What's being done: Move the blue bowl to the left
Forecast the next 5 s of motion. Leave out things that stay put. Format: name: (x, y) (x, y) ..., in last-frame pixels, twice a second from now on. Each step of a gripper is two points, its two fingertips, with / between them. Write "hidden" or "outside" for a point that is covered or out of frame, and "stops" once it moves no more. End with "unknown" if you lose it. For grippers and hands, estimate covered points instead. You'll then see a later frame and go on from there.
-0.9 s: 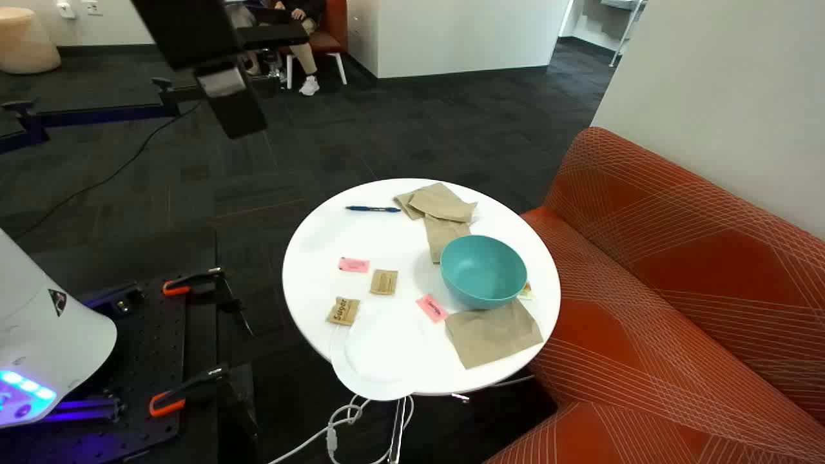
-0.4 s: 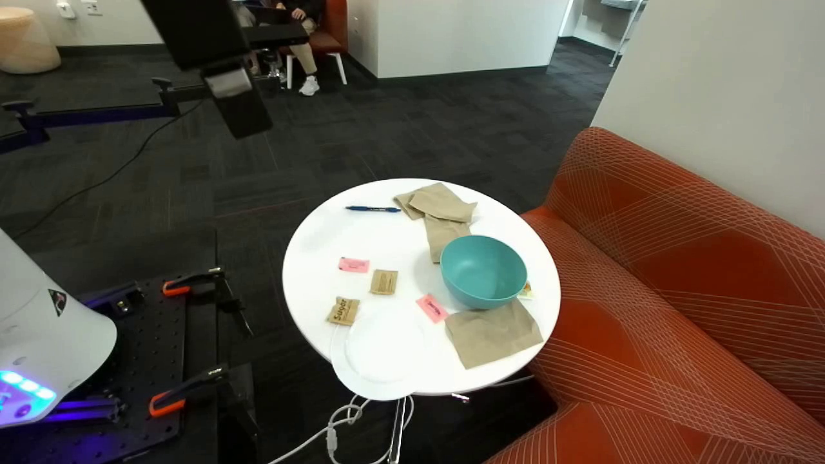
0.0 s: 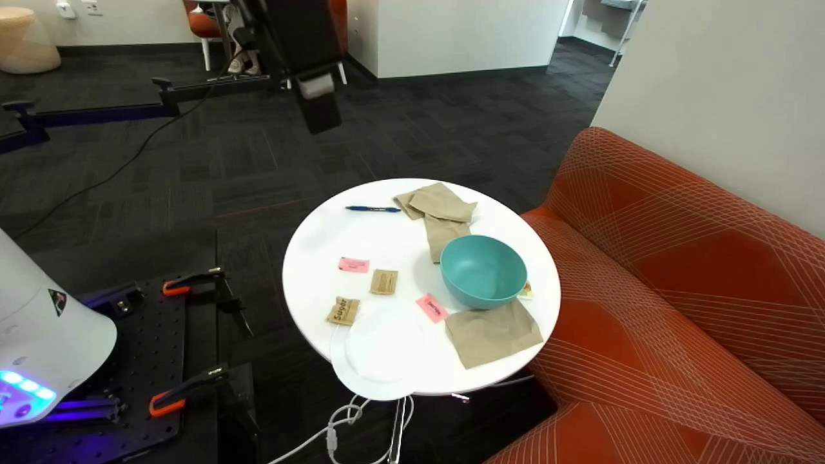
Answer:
gripper: (329, 125)/(288, 79) (420, 144)/(371, 113) (442, 166)/(397, 142) (440, 197)/(399, 177) (438, 228)/(399, 210) (438, 245)/(401, 227) (437, 243)/(400, 226) (452, 246)/(413, 231) (461, 256)/(423, 243) (463, 264)/(426, 253) (453, 268)/(438, 263)

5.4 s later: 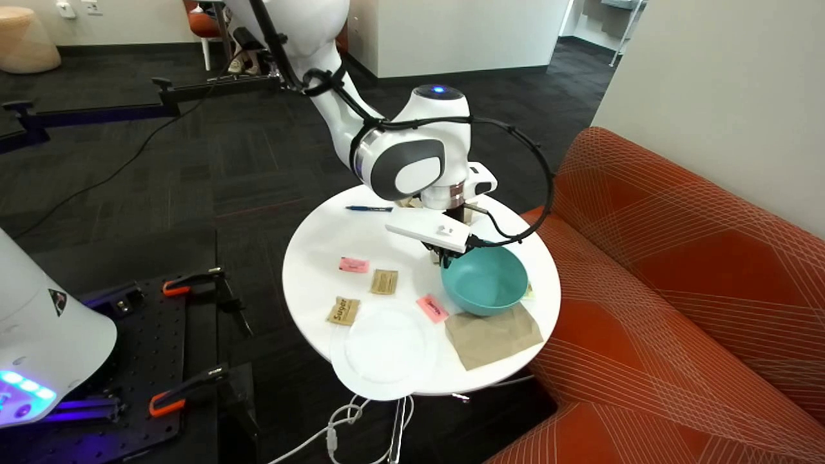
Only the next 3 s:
blue bowl: (485, 277) (481, 261) (456, 228) (418, 216) (404, 221) (392, 226) (383, 231)
gripper: (448, 264)/(446, 264) (446, 250)/(443, 250) (423, 218)/(422, 217) (388, 206)/(386, 205) (362, 209)/(360, 209) (359, 215)/(353, 214) (370, 212)/(345, 204)

